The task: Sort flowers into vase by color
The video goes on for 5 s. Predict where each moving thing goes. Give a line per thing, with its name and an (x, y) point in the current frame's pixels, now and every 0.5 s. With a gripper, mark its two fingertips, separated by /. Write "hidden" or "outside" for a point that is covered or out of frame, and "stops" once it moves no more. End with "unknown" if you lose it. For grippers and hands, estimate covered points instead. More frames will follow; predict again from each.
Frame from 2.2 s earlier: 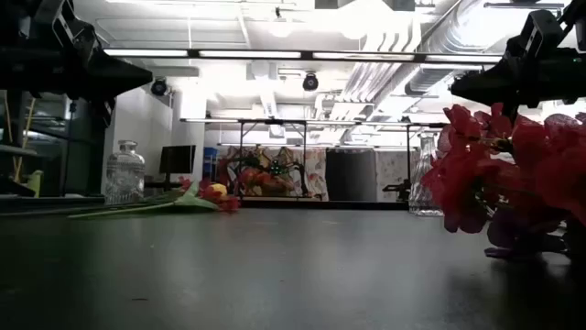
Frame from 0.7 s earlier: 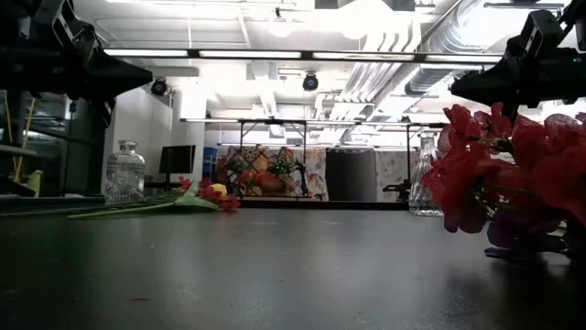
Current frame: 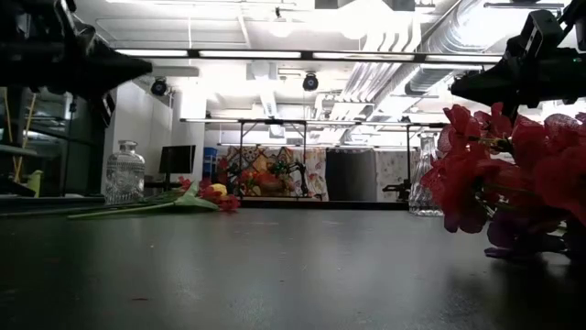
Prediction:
yellow tulip: (165, 202) (165, 202) (165, 202) (165, 202) (165, 202) (177, 192) (198, 112) (180, 43) (154, 52) (143, 69) (138, 84)
left gripper: (151, 65)/(151, 70) (165, 63)/(165, 67) (203, 117)/(203, 121) (171, 174)/(179, 176) (167, 198)/(189, 201) (180, 197)/(195, 201) (210, 121)/(213, 123) (189, 48)/(193, 50) (155, 52)/(159, 53) (143, 67)/(148, 69) (138, 81)/(144, 82)

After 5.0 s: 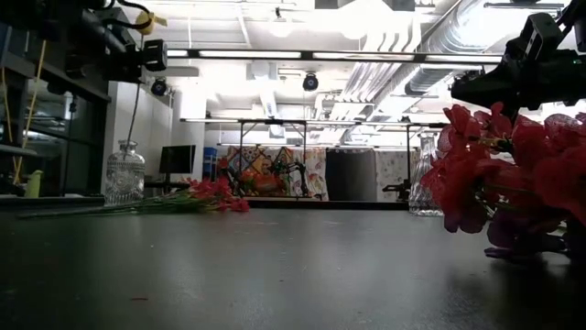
yellow tulip: (138, 84) (142, 115) (144, 116) (149, 116) stops
left gripper: (138, 81)/(144, 82) (151, 73)/(145, 83) (160, 68)/(150, 82) (175, 56)/(170, 77) (197, 14)/(197, 41) (229, 0)/(233, 20) (228, 0)/(232, 15) (228, 0)/(232, 16) (229, 0)/(233, 16) (230, 0)/(234, 18) (231, 0)/(234, 21)
right gripper: (451, 89)/(451, 93) (451, 89)/(451, 93) (451, 89)/(451, 93) (451, 89)/(451, 93) (451, 89)/(451, 93) (451, 81)/(450, 85) (455, 26)/(453, 27) (475, 52)/(484, 57) (490, 135)/(512, 144) (491, 194)/(515, 201) (498, 212)/(523, 219)

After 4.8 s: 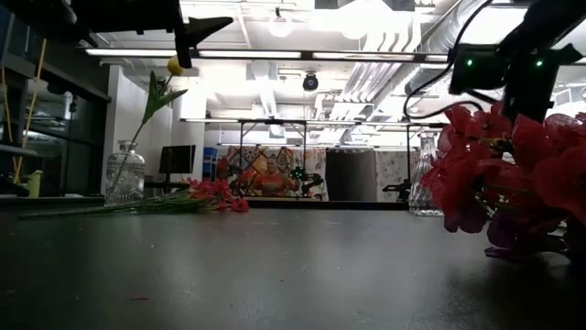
left gripper: (231, 0)/(234, 19) (231, 0)/(233, 22) (230, 0)/(233, 23) (230, 0)/(232, 22) (230, 0)/(231, 23) (230, 0)/(231, 25) (230, 1)/(231, 26) (231, 1)/(231, 27) (231, 1)/(231, 27) (209, 0)/(211, 5) outside
right gripper: (497, 211)/(522, 217) (499, 214)/(523, 221) (501, 219)/(518, 223) (504, 219)/(513, 221) (502, 215)/(518, 219) (506, 210)/(528, 215) (504, 218)/(524, 223) (506, 222)/(515, 225) (506, 223)/(511, 225) (500, 158)/(505, 160) (403, 33)/(406, 35)

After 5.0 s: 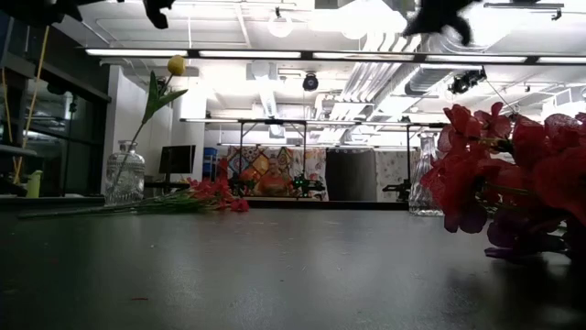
yellow tulip: (408, 26) (286, 16) (273, 12) (281, 8) (290, 4) stops
left gripper: outside outside outside outside (95, 134)/(99, 136) (96, 142)/(100, 143) (98, 155)/(102, 156) (109, 163)/(112, 164) (123, 166)/(126, 166) (118, 151)/(122, 151) (114, 147)/(117, 147)
right gripper: (403, 33)/(406, 35) (282, 20)/(283, 24) (267, 6)/(268, 10) (278, 4)/(279, 6) (290, 1)/(290, 2) (294, 0)/(295, 0) stops

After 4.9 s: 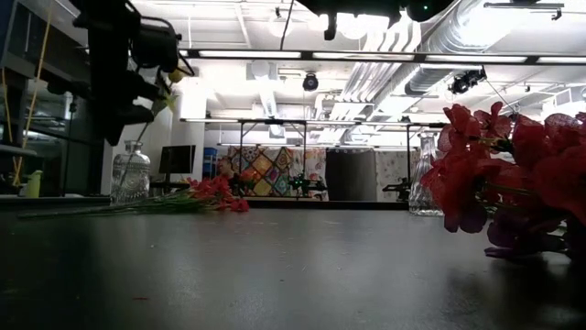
yellow tulip: (153, 118) (152, 120) (160, 121) (168, 122) stops
yellow tulip: (293, 3) (293, 3) (292, 2) (290, 2) (253, 12) (200, 42) (187, 63) (176, 81) (179, 105) (177, 113) (175, 115)
embossed glass bottle vase: (131, 174) (138, 174) (150, 174) (160, 174) stops
long-stemmed red flower bunch: (159, 200) (159, 200) (167, 200) (176, 200) stops
left gripper: (112, 145)/(115, 145) (122, 154)/(126, 154) (134, 156)/(137, 155) (144, 139)/(148, 138) outside outside outside outside outside outside outside
right gripper: (294, 0)/(295, 0) (294, 0)/(295, 0) (293, 0)/(294, 0) (291, 0)/(292, 0) (249, 5)/(250, 7) (195, 33)/(196, 36) (179, 62)/(180, 65) (169, 80)/(170, 84) (166, 90)/(177, 100) (225, 103)/(250, 105) (294, 104)/(321, 103)

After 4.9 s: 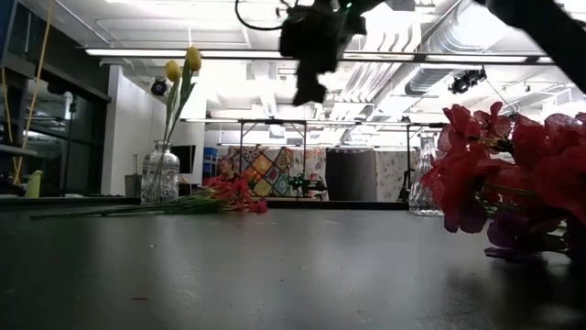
yellow tulip: hidden hidden hidden hidden hidden hidden hidden (195, 5) (185, 22) (173, 46) (174, 64)
right gripper: (294, 104)/(321, 103) outside outside outside outside outside outside (201, 0)/(202, 0) (187, 15)/(188, 17) (171, 36)/(172, 40) (170, 48)/(171, 52)

